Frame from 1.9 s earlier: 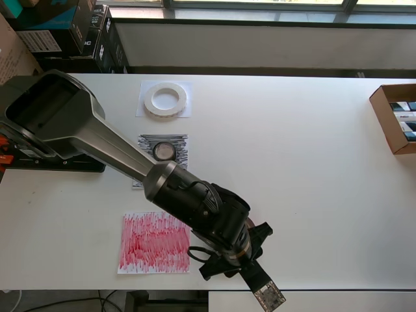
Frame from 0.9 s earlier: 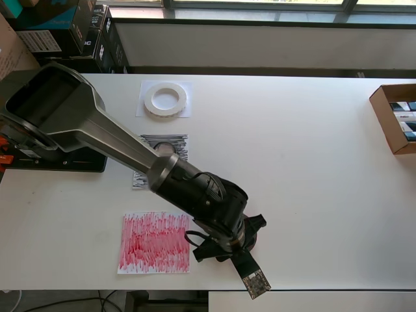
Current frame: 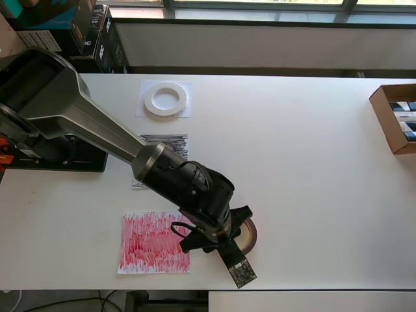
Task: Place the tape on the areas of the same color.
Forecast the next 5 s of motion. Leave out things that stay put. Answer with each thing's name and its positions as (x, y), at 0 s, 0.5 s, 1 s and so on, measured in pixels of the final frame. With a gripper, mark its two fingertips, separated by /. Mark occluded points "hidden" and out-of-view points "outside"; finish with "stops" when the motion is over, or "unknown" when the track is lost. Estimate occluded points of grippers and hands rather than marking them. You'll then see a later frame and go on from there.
dark red tape roll: (233, 235) (233, 235) (233, 235) (233, 235) (236, 235) (232, 236) (203, 231) (173, 228) (165, 237) (161, 238) (155, 236)
robot's right gripper: (225, 235)/(217, 241) (224, 235)/(216, 241) (223, 240)/(215, 245) (221, 240)/(213, 245) (219, 241)/(215, 244) (224, 248)/(221, 252) (193, 236)/(189, 240) (159, 236)/(156, 239) (158, 246)/(155, 250) (154, 254)/(152, 259) (146, 249)/(144, 253)

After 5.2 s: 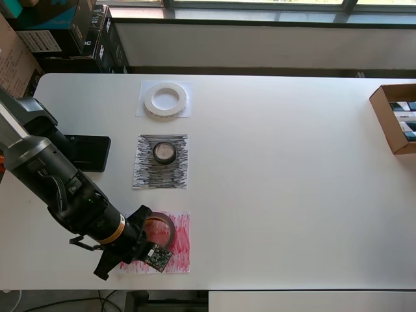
robot's right gripper: (144, 250)/(141, 254) (144, 250)/(141, 254) (142, 255)/(139, 259) (146, 249)/(138, 260) (155, 254)/(147, 267) (221, 195)/(216, 213) (242, 68)/(245, 75) (209, 21)/(209, 21) (157, 38)/(157, 38) (114, 67)/(114, 67) (102, 79)/(102, 79)

